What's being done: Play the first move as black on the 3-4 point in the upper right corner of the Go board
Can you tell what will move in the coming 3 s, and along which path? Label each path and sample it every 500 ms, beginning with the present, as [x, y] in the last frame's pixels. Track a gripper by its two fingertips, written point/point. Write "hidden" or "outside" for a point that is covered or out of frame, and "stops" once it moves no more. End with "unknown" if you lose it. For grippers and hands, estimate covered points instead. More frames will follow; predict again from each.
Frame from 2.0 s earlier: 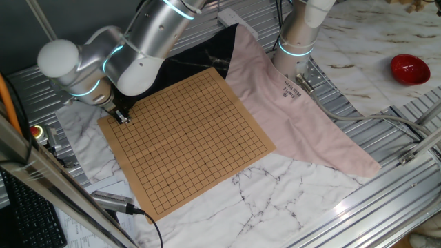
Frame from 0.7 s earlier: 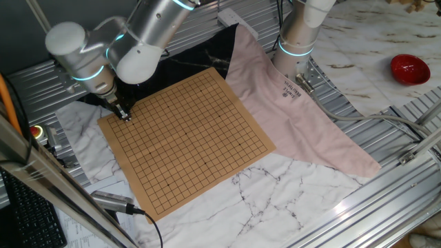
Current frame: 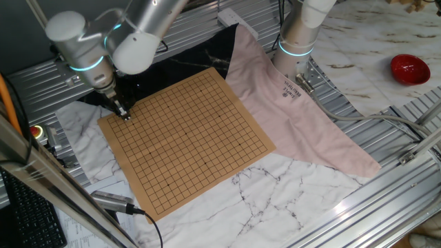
gripper: [129, 119]/[127, 115] [129, 120]/[127, 116] [128, 118]/[128, 117] [127, 118]/[127, 118] [128, 108]/[128, 108] [129, 101]/[129, 101] [129, 93]/[129, 93]

